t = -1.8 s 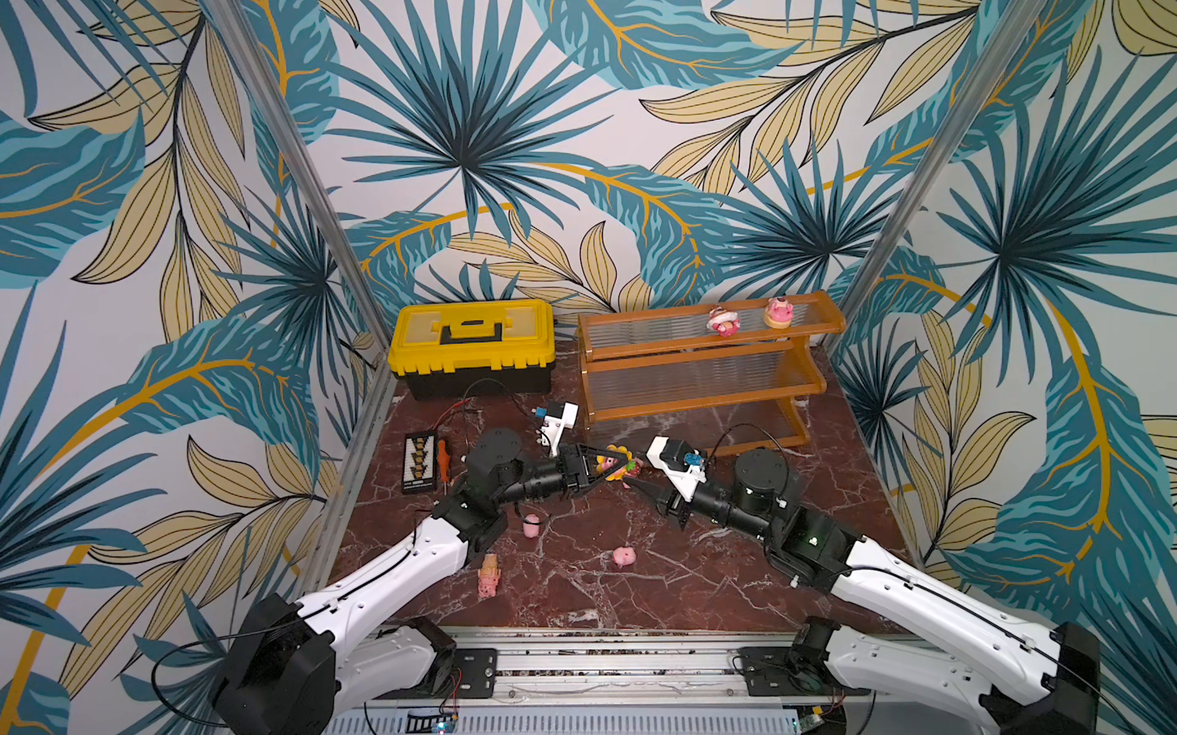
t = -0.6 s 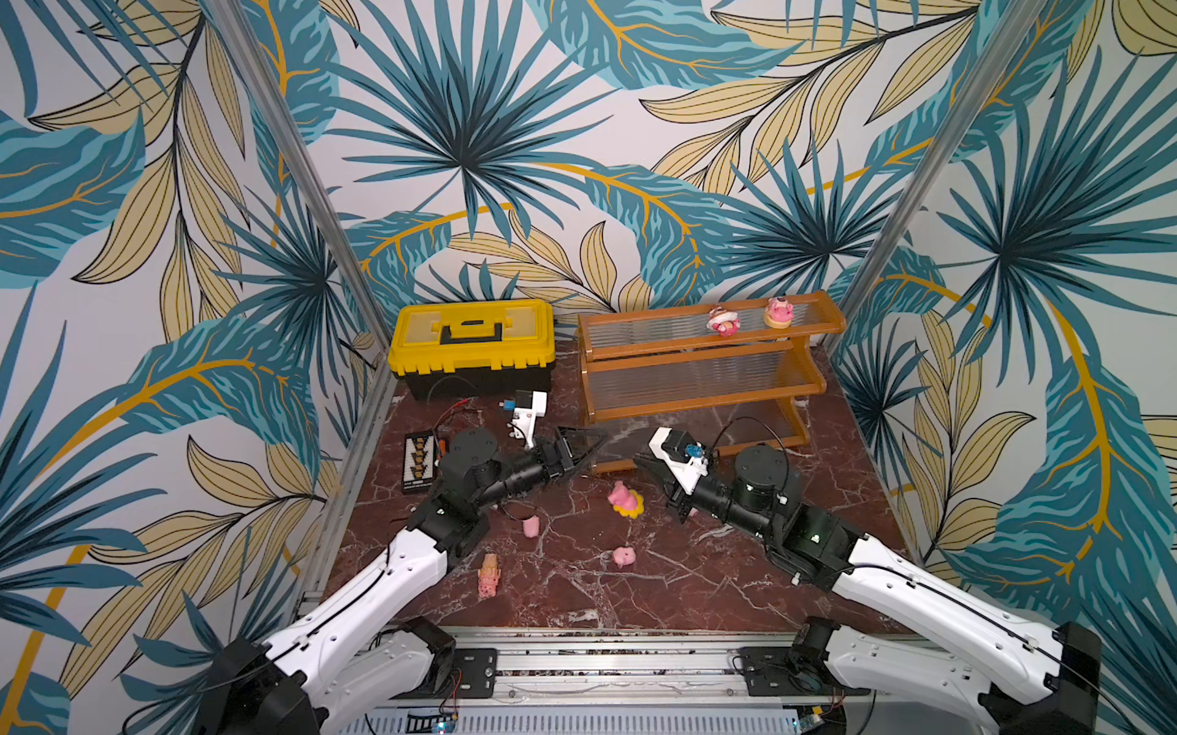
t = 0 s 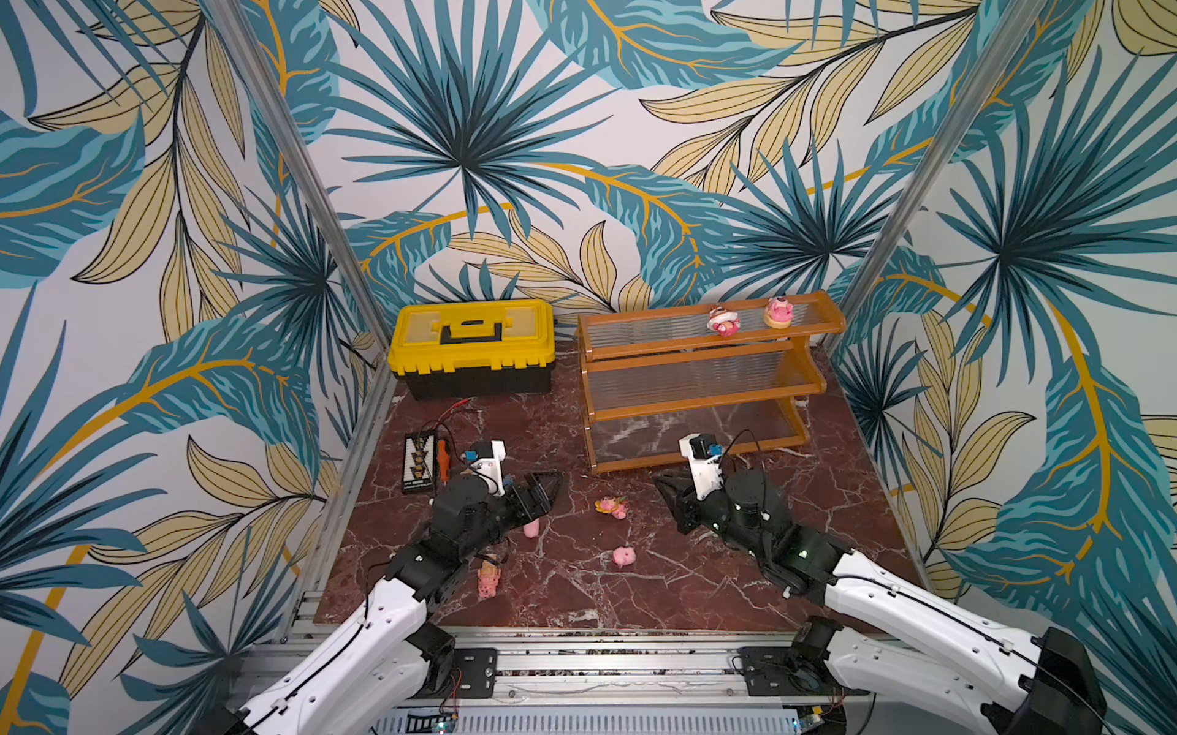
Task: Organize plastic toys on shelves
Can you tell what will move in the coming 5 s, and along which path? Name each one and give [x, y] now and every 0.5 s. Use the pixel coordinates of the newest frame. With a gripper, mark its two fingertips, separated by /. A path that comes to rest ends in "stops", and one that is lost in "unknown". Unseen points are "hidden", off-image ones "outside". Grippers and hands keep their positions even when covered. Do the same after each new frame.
pink and yellow bear figurine: [611, 505] [611, 505] [611, 505] [611, 505] [611, 505] [611, 505] [609, 506] [621, 477] [643, 389] [644, 325] hidden
robot's left gripper: [535, 488]/[561, 475] [523, 479]/[554, 468] [520, 483]/[551, 472] [521, 489]/[552, 477] [538, 511]/[563, 493] [551, 514]/[573, 494] [532, 504]/[552, 484] [525, 512]/[548, 491] [508, 499]/[535, 482] stops
robot's right gripper: [655, 478]/[663, 473] [661, 480]/[674, 475] [658, 487]/[672, 481] [651, 497]/[667, 490] [618, 516]/[648, 500] [608, 524]/[626, 494] [609, 519]/[618, 501] [614, 512]/[623, 495] [648, 374]/[668, 362] [639, 340]/[659, 332] [644, 336]/[664, 329]

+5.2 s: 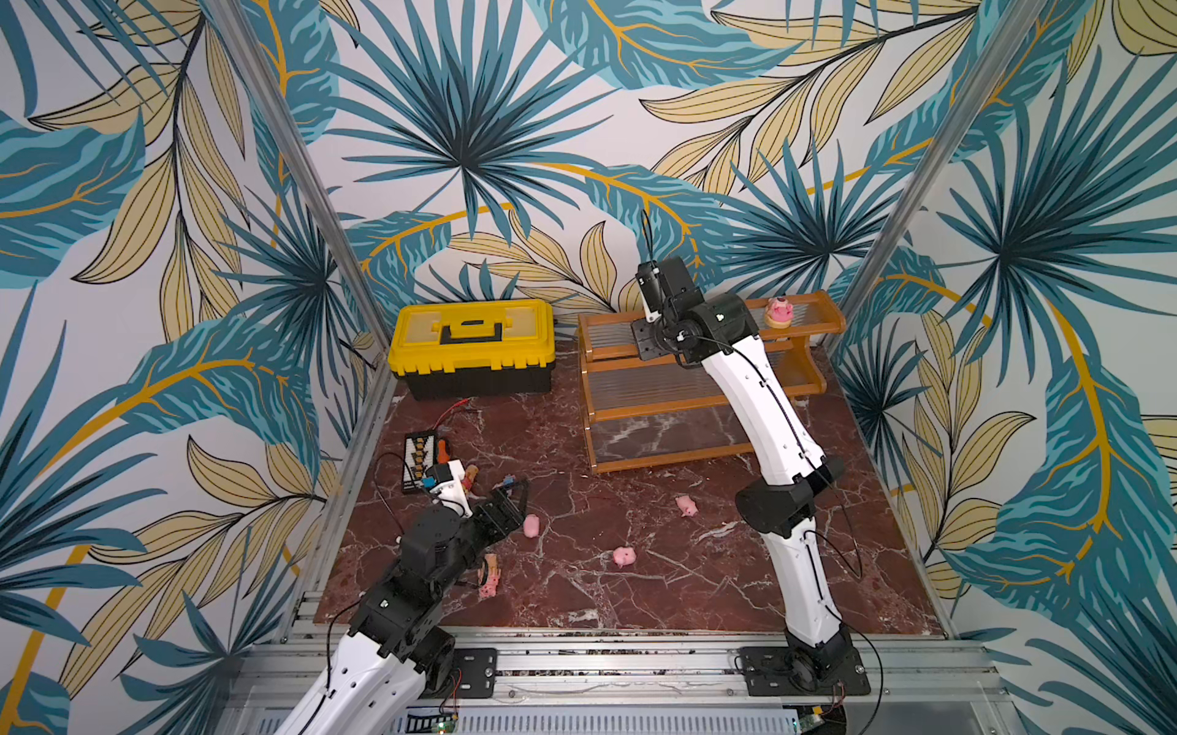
robot's left gripper: [499, 499]/[527, 483] [499, 498]/[527, 482] [496, 424]/[520, 398] [521, 320]/[523, 272] [551, 275]/[538, 229] [513, 263]/[504, 231] [552, 444]/[584, 439] [520, 495]/[556, 486] [518, 485]/[552, 473] [525, 480]/[558, 468] [567, 488]/[595, 488]
robot's right gripper: [641, 338]/[667, 329] [624, 343]/[670, 329] [659, 367]/[710, 347] [719, 463]/[763, 457] [718, 461]/[761, 457] [716, 473]/[760, 469] [683, 520]/[723, 513] [684, 517]/[705, 517] [676, 505]/[693, 504] [680, 505]/[688, 505] [664, 500]/[669, 496]

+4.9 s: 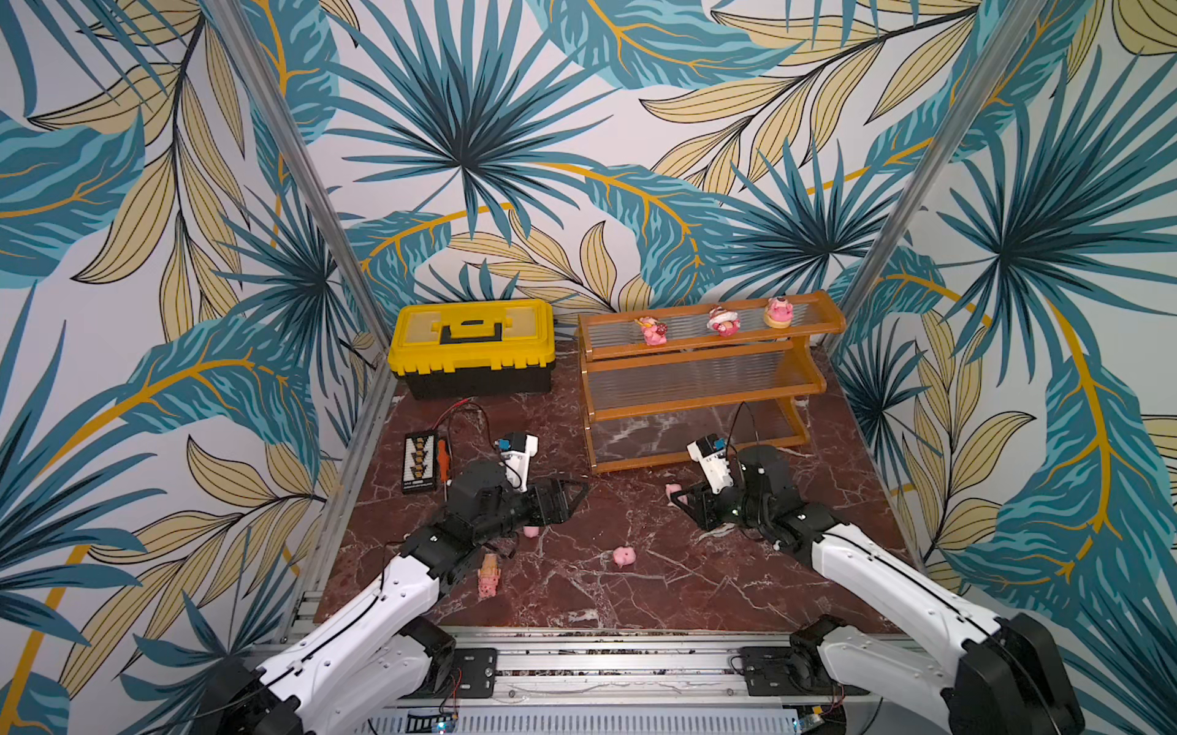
small pink toy pig: [675, 492] [645, 514] [642, 514] [632, 501] [618, 478] [601, 432] [593, 394] [593, 382] [594, 379] [604, 396] [629, 444]
robot's left gripper: [556, 488]/[586, 485] [612, 503]/[632, 508] [635, 513]/[645, 515] [639, 514]/[641, 514] [628, 497]/[630, 497] [583, 419]/[583, 418] [580, 387]/[580, 386] [585, 384]/[585, 383] [584, 381]/[583, 380] [584, 377]/[584, 376] [532, 391]/[545, 383]
robot's right gripper: [672, 497]/[677, 494] [647, 523]/[650, 516] [638, 525]/[640, 516] [639, 526]/[641, 517] [637, 519]/[653, 483] [640, 442]/[651, 440] [624, 393]/[620, 397] [601, 392]/[600, 394] [599, 386]/[601, 390] [596, 382]/[596, 382] [636, 392]/[636, 392]

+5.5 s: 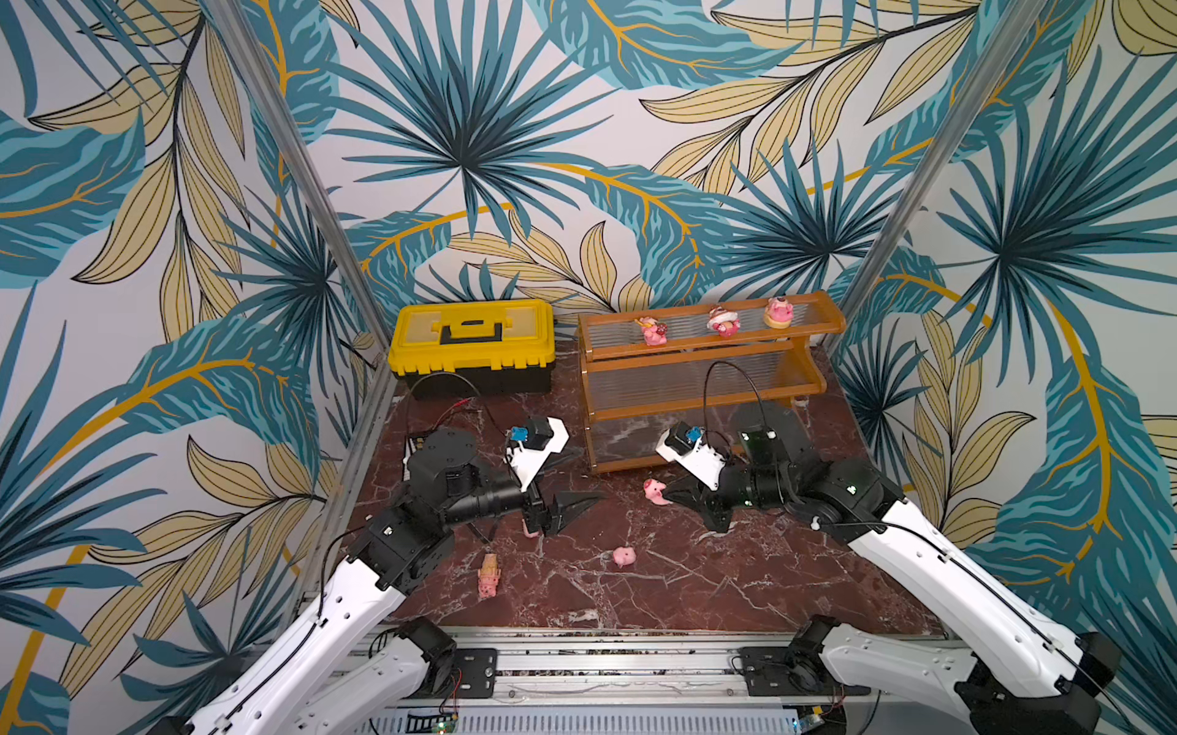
small pink toy pig: [655, 492] [647, 498] [643, 504] [639, 493] [650, 478] [689, 463] [728, 449] [767, 412] [784, 377] [779, 371] [776, 371]
robot's left gripper: [583, 453]/[602, 494] [636, 482]/[642, 512] [641, 493]/[643, 505] [629, 481]/[631, 486] [627, 472]/[628, 477] [626, 471]/[628, 477] [566, 428]/[596, 458] [529, 444]/[563, 466] stops
robot's right gripper: [662, 493]/[663, 491] [653, 506]/[653, 504] [648, 505]/[648, 503] [649, 516]/[654, 491] [641, 495]/[647, 474] [639, 487]/[639, 487] [713, 461]/[713, 461] [779, 423]/[779, 423] [788, 381]/[789, 380] [781, 379]/[783, 379] [777, 381]/[783, 380]

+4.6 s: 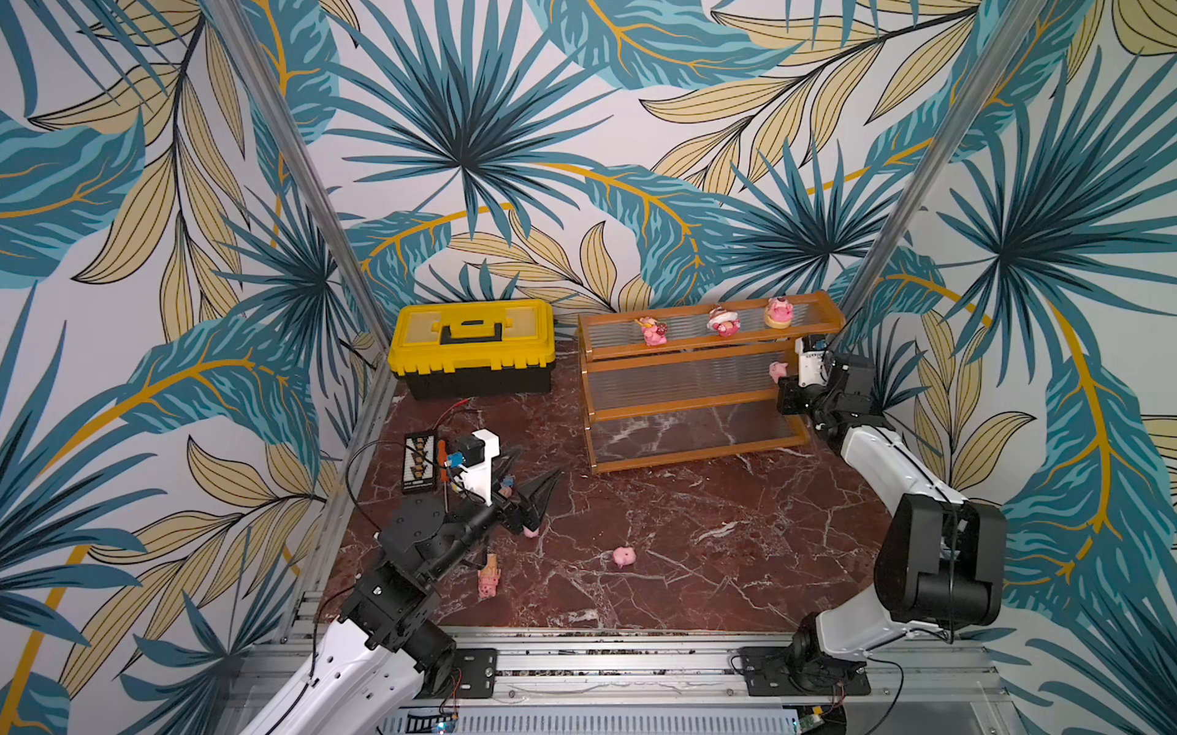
small pink toy pig: [623, 555] [623, 555] [623, 555] [623, 555] [623, 555] [623, 555] [625, 555] [626, 518] [625, 487] [623, 473] [625, 471]
robot's left gripper: [523, 449]/[558, 469] [523, 451]/[558, 470] [523, 450]/[558, 469] [518, 449]/[554, 468] [535, 488]/[568, 495] [583, 556]/[606, 553] [608, 559]/[622, 556] [622, 554]/[623, 554] [605, 481]/[606, 483] [615, 475]/[615, 477] [615, 468]/[615, 470]
robot's right gripper: [779, 380]/[782, 379] [776, 380]/[783, 380] [773, 381]/[784, 380] [770, 382]/[800, 380] [689, 464]/[705, 460] [667, 536]/[684, 532] [666, 528]/[682, 523] [667, 528]/[684, 524] [649, 467]/[651, 475] [639, 478]/[637, 486] [641, 477]/[638, 479]

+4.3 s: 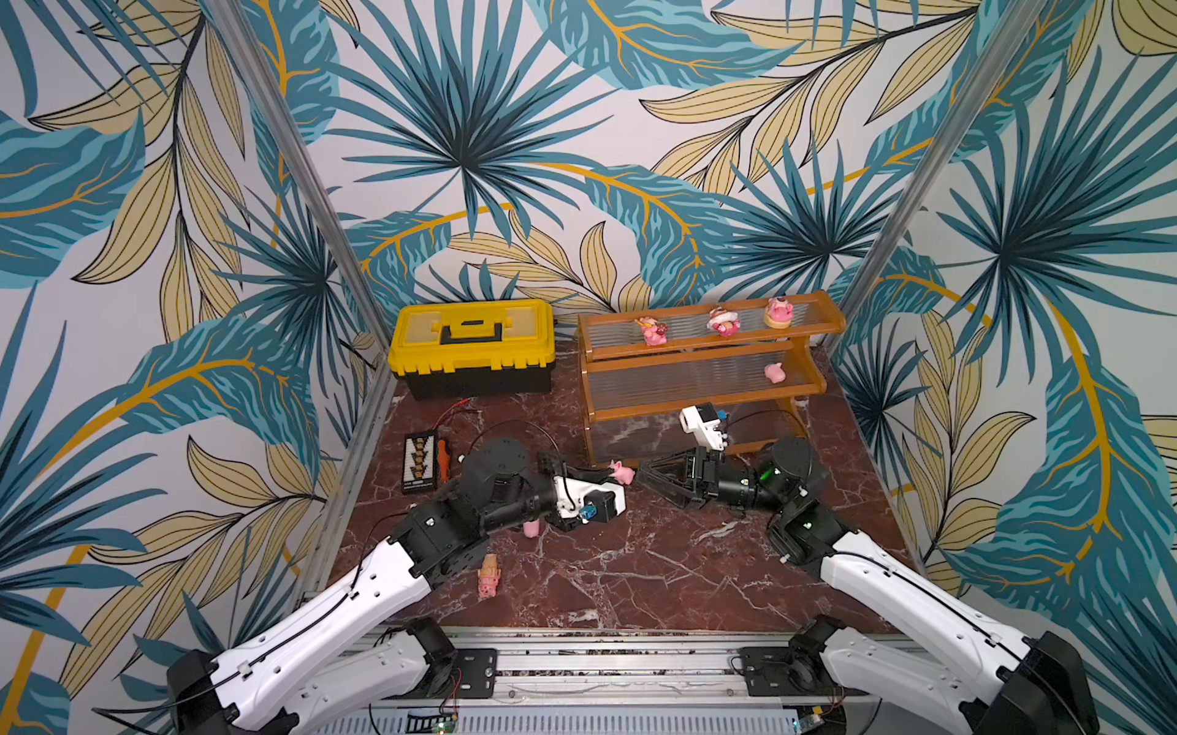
small pink toy pig: [622, 474] [624, 472] [627, 470] [629, 468] [640, 462] [700, 435] [721, 400] [722, 384] [719, 375] [717, 378] [713, 384]
robot's left gripper: [612, 473]/[612, 474] [618, 477]/[618, 479] [614, 466]/[615, 468] [617, 465]/[618, 467] [612, 439]/[621, 478] [532, 439]/[572, 465] [504, 453]/[547, 468] [501, 457]/[545, 470] [494, 460]/[539, 470] stops
robot's right gripper: [641, 466]/[638, 475] [640, 476]/[638, 480] [643, 470]/[638, 471] [643, 470]/[638, 470] [637, 473]/[637, 473] [708, 438]/[708, 438] [727, 406]/[728, 406] [723, 382]/[724, 382] stops

